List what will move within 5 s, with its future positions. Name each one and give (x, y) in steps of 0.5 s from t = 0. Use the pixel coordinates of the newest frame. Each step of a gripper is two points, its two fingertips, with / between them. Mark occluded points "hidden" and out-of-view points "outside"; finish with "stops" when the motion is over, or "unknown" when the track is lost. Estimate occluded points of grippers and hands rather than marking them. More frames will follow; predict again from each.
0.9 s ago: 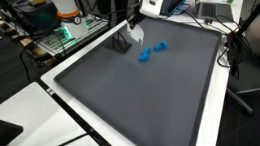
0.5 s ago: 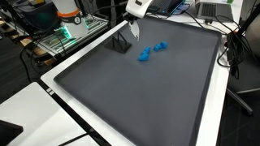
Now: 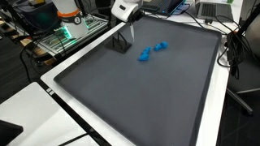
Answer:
white dough scraper: (132, 31) (129, 32) (126, 34) (125, 38) (125, 39) (124, 40) (124, 41) stops
gripper: (130, 24)/(131, 24) (128, 25)/(129, 25) (126, 28)/(127, 28) (127, 31)/(127, 31) (127, 32)/(127, 32) (126, 34)/(127, 34) (126, 35)/(126, 35) stops

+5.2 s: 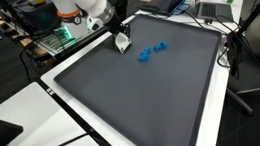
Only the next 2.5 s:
gripper: (122, 36)/(129, 36) (119, 34)/(132, 33) (117, 31)/(131, 29) (118, 23)/(135, 19) (126, 10)/(144, 4) (141, 7)/outside

